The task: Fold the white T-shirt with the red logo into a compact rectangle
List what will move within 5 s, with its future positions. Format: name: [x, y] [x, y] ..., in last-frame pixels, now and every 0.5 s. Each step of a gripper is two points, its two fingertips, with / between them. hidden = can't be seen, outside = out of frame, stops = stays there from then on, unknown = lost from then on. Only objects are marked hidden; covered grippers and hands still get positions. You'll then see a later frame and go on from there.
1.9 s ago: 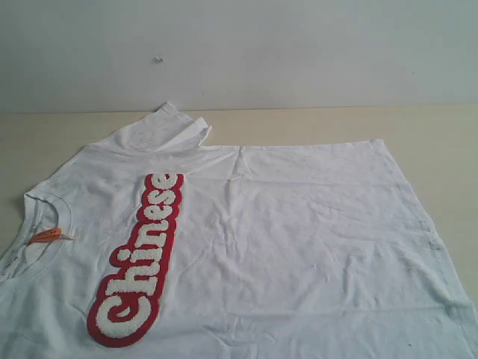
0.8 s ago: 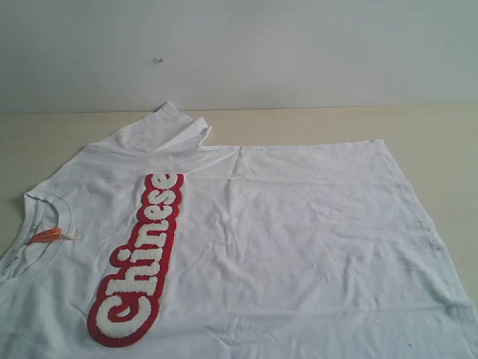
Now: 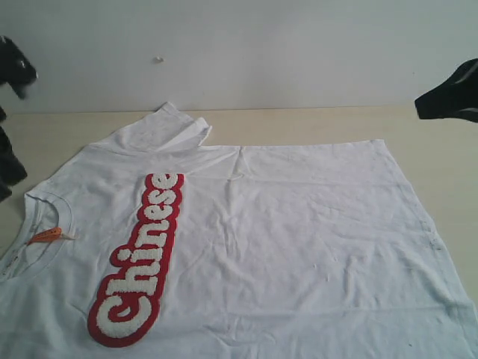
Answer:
robot's left gripper: [19, 180]/[19, 180] [12, 205]/outside [39, 201]/[3, 264] [35, 213]/[1, 271] [38, 219]/[3, 275] [35, 225]/outside [43, 216]/[7, 272] [46, 222]/[13, 278] [38, 222]/[6, 277] stops
robot's right gripper: [414, 112]/[414, 112] [377, 138]/[378, 138] [378, 138]/[378, 137] [378, 136]/[378, 136] [380, 136]/[380, 136] [381, 136]/[381, 135] [381, 136]/[381, 136] [381, 136]/[381, 136] [375, 147]/[380, 140] [371, 151]/[384, 136] [365, 147]/[382, 130]

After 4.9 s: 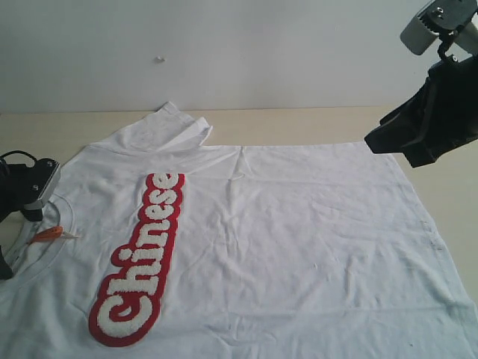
robot's right gripper: [365, 147]/[382, 130] [365, 147]/[382, 129] [356, 179]/[398, 139] [371, 179]/[400, 119] [435, 207]/[420, 150] [431, 239]/[412, 189] [431, 243]/[414, 194] [431, 243]/[418, 195] [427, 250]/[413, 203] stops

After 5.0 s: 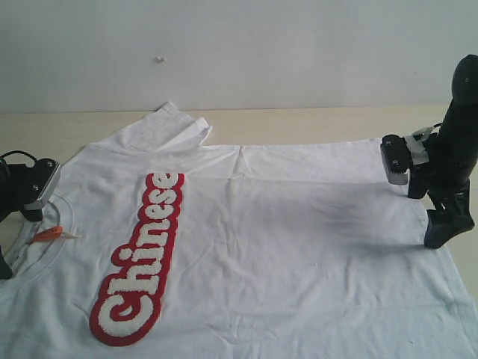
robot's left gripper: [38, 222]/[6, 277] [38, 222]/[6, 277] [38, 222]/[6, 277] [38, 222]/[6, 277] [38, 222]/[6, 277] [38, 222]/[6, 277] [38, 222]/[6, 277] [38, 222]/[6, 277] [31, 238]/[10, 276] [21, 257]/[19, 260] [25, 256]/[23, 259]
robot's right gripper: [429, 250]/[414, 203] [429, 250]/[414, 203] [427, 243]/[415, 205] [423, 228]/[422, 225] stops

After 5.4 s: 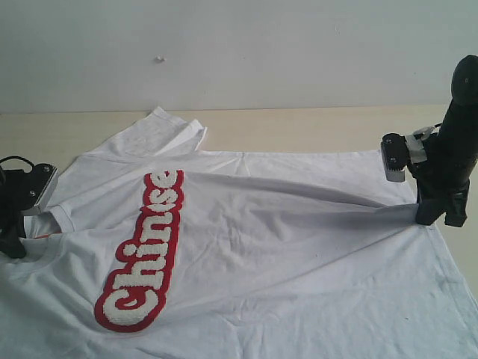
white T-shirt with red logo: [229, 253] [227, 251] [199, 190] [191, 153] [196, 119] [195, 112] [185, 168] [176, 207] [173, 217] [170, 226] [169, 234]
robot's left gripper: [26, 256]/[24, 259] [31, 243]/[29, 246] outside outside outside outside outside outside [8, 138]/[9, 138] [86, 253]/[86, 253] [33, 327]/[34, 327]
robot's right gripper: [421, 227]/[420, 224] [413, 236]/[413, 233] [444, 120]/[445, 116] [475, 65]/[477, 61] [465, 39]/[468, 35] outside [423, 117]/[426, 116] [396, 130]/[404, 124] [401, 119]/[401, 119] [382, 188]/[383, 188] [359, 167]/[365, 165]

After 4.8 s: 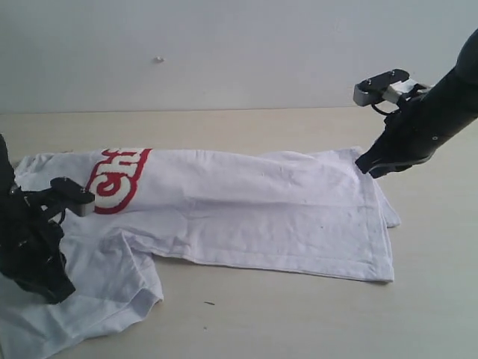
robot's left gripper: [61, 303]/[61, 303] [62, 189]/[62, 190] [78, 159]/[79, 159] [80, 161]/[80, 161] [80, 174]/[80, 175] stops
robot's right gripper: [370, 173]/[371, 173] [344, 175]/[365, 172] [344, 169]/[358, 167] [344, 175]/[349, 174] [346, 159]/[349, 158] [339, 172]/[358, 171] [345, 191]/[362, 191] [345, 183]/[362, 183] [344, 191]/[361, 191] [340, 189]/[356, 190] [343, 184]/[348, 184]

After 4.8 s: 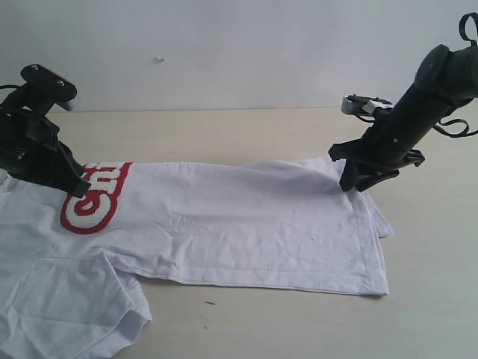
white T-shirt with red logo: [169, 240] [169, 240] [169, 240] [169, 240] [168, 238] [168, 235] [174, 218] [172, 212] [168, 215] [172, 221] [165, 232]
robot's left gripper: [80, 176]/[81, 176] [80, 175]/[81, 175] [80, 174]/[81, 174] [80, 174]/[81, 174] [80, 173]/[81, 173] [80, 170]/[81, 170] [80, 165]/[81, 165] [84, 174]/[85, 175] [127, 284]/[127, 284] [77, 327]/[77, 328] [84, 295]/[84, 296]
robot's right gripper: [340, 188]/[357, 188] [345, 171]/[345, 170] [344, 187]/[362, 187] [345, 182]/[363, 182] [339, 182]/[357, 183] [347, 181]/[348, 181] [335, 101]/[335, 101] [347, 88]/[361, 84] [345, 153]/[345, 153] [372, 188]/[372, 188] [359, 232]/[359, 232]

